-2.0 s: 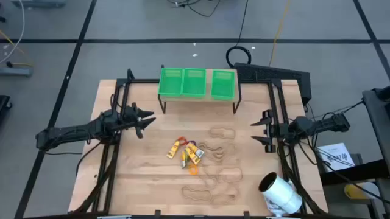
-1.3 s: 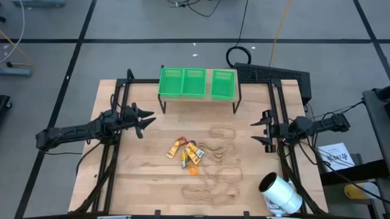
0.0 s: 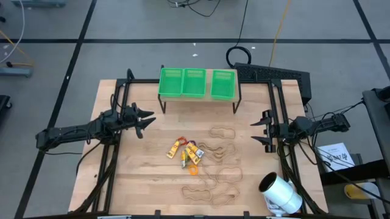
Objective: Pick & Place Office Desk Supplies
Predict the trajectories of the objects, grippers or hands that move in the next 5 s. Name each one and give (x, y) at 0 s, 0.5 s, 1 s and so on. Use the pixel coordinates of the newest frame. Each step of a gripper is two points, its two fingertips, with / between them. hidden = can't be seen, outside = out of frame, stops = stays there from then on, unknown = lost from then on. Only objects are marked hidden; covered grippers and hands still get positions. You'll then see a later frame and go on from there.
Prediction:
robot's right gripper: (248, 139)/(247, 128) (248, 139)/(247, 129) (248, 139)/(247, 129) (249, 138)/(248, 128) (258, 130)/(254, 122) (231, 127)/(235, 117) (224, 136)/(227, 125) (222, 140)/(223, 130) (218, 136)/(220, 128) (219, 139)/(221, 128) (221, 138)/(222, 131)

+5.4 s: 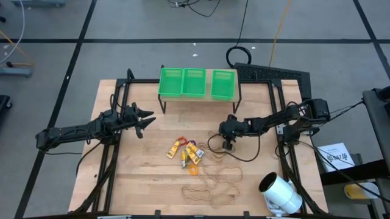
tan rubber band: (221, 134) (221, 116) (221, 98) (221, 79) (220, 80) (218, 82) (219, 83) (220, 84) (221, 86) stops
robot's right gripper: (220, 134)/(220, 134) (209, 118)/(209, 118) (223, 80)/(223, 80) (219, 77)/(219, 77) (221, 79)/(222, 78) (220, 80)/(223, 77) (225, 79)/(229, 75) (225, 81)/(230, 78) (224, 84)/(232, 77) (224, 83)/(232, 76) (225, 115)/(226, 106)

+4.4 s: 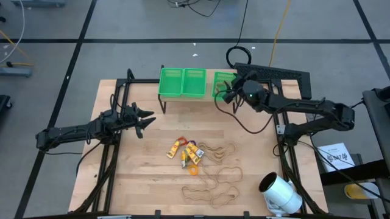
tan rubber band: (224, 150) (224, 150) (224, 150) (224, 150) (224, 150) (224, 150) (224, 150) (224, 150) (225, 150) (211, 130) (218, 98)
robot's right gripper: (225, 81)/(233, 74) (222, 115)/(223, 105) (231, 106)/(235, 98) (224, 106)/(228, 97) (222, 126)/(223, 117) (227, 154)/(226, 142) (227, 158)/(225, 147) (226, 154)/(225, 150) (225, 151)/(225, 150) (212, 133)/(212, 133) (219, 81)/(219, 81)

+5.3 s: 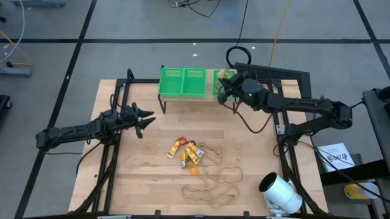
robot's right gripper: (220, 79)/(220, 79) (223, 81)/(223, 81) (224, 84)/(224, 84) (223, 85)/(226, 83) (211, 90)/(214, 86) (204, 122)/(204, 116) (216, 177)/(209, 161) (215, 181)/(215, 166) (226, 180)/(227, 168) (233, 175)/(234, 164) (233, 169)/(233, 160)

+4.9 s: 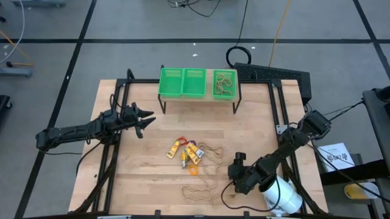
tan rubber band: (229, 172) (229, 169) (230, 166) (229, 165) (216, 157) (214, 137) (217, 114) (220, 91) (221, 82) (222, 80) (222, 84)
robot's right gripper: (233, 169)/(233, 160) (231, 162)/(232, 155) (231, 163)/(232, 156) (231, 163)/(231, 163) (216, 155)/(216, 154) (208, 117)/(208, 117) (221, 80)/(222, 80) (224, 81)/(224, 81) (227, 80)/(227, 80) (227, 79)/(232, 77) (226, 80)/(233, 76)

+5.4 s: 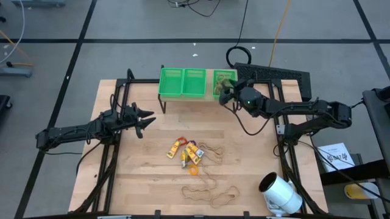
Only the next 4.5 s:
tan rubber band: (225, 197) (225, 197) (225, 197) (225, 197) (225, 197) (225, 197) (225, 197) (222, 196) (215, 172) (207, 147)
robot's right gripper: (222, 83)/(229, 80) (217, 93)/(220, 88) (218, 141)/(214, 130) (221, 193)/(214, 174) (225, 206)/(222, 191) (230, 202)/(226, 190) (228, 199)/(225, 189) (222, 189)/(222, 188) (216, 176)/(216, 176) (209, 143)/(209, 143)

